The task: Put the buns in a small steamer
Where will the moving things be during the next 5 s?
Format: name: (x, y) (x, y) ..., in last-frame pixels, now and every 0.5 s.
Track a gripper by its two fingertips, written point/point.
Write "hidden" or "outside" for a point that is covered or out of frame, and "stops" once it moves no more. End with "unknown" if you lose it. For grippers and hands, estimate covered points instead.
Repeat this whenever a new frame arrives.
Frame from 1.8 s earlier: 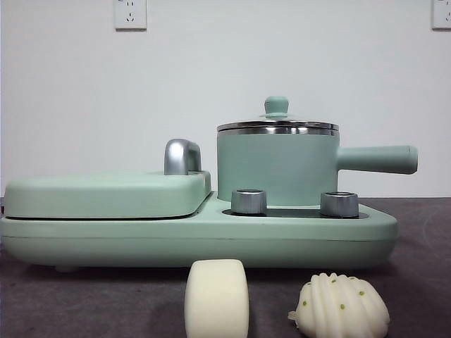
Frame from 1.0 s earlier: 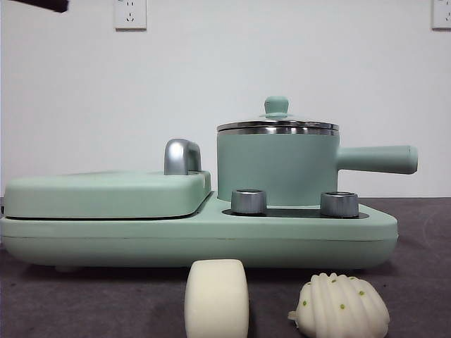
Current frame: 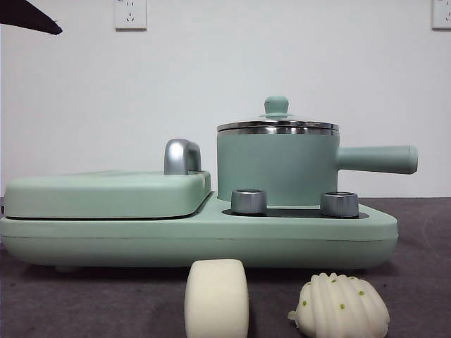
glass lid with green knob: (278, 118) (278, 118) (278, 118) (278, 118) (278, 118) (278, 118) (276, 112) (268, 80) (189, 87) (130, 94) (120, 95)
left gripper: (61, 31)/(92, 0) (90, 45)/(128, 1) (162, 62)/(201, 20) (217, 89)/(259, 60) (246, 107)/(286, 90) (264, 115)/(291, 109) (265, 103)/(287, 99) (255, 66)/(278, 63) (180, 74)/(199, 73) (123, 83)/(141, 83) (113, 84)/(132, 83)
right gripper: outside outside outside outside outside outside outside outside outside (310, 0)/(359, 4) (192, 81)/(267, 121)

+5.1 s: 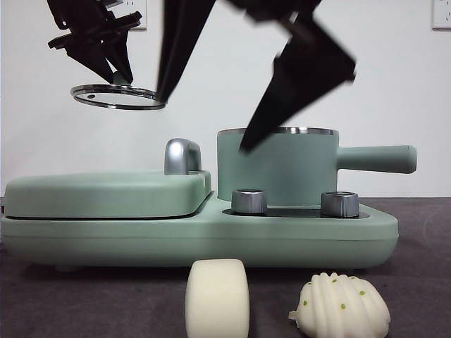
smooth white bun: (217, 301) (217, 301) (206, 301) (205, 79) (271, 79) hidden hidden hidden hidden hidden hidden
right gripper: (161, 103)/(243, 151) (141, 259)/(258, 260) (175, 297)/(231, 286) (186, 74)/(225, 76) (257, 83)/(283, 85) (247, 135)/(271, 138) (238, 145)/(276, 154) (233, 122)/(279, 134) (263, 46)/(316, 66) (304, 116)/(374, 130) (291, 288)/(372, 272)

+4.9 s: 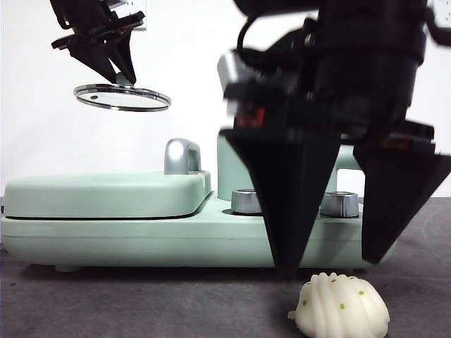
glass lid with green knob: (123, 95) (125, 95) (125, 95) (125, 95) (125, 95) (125, 95) (126, 95) (134, 95) (172, 95) (229, 100) (268, 106)
pleated bun with green specks: (341, 308) (340, 307) (311, 168) (289, 78) hidden hidden hidden hidden hidden hidden hidden
left gripper: (116, 84)/(135, 83) (118, 84)/(137, 83) (118, 84)/(137, 83) (118, 84)/(137, 83) (118, 84)/(137, 83) (118, 84)/(137, 83) (119, 83)/(138, 83) (126, 82)/(146, 82) (163, 79)/(184, 79) (218, 84)/(241, 84) (255, 91)/(279, 89)
right gripper: (287, 277)/(372, 263) (307, 329)/(373, 301) (286, 179)/(336, 165) (273, 80)/(306, 77) (279, 143)/(309, 140) (274, 156)/(314, 153) (269, 74)/(319, 81) (267, 23)/(322, 37) outside outside outside

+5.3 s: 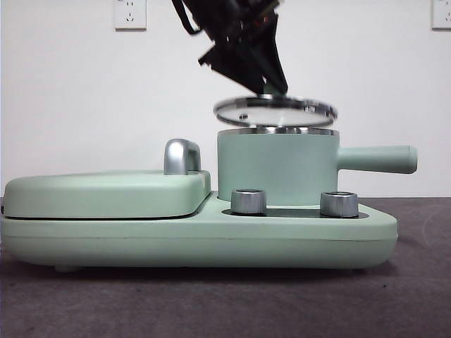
glass lid with green knob: (276, 110) (279, 118) stops
left gripper: (262, 96)/(285, 94) (266, 113)/(291, 107) (263, 111)/(302, 94) outside outside outside outside outside outside outside outside

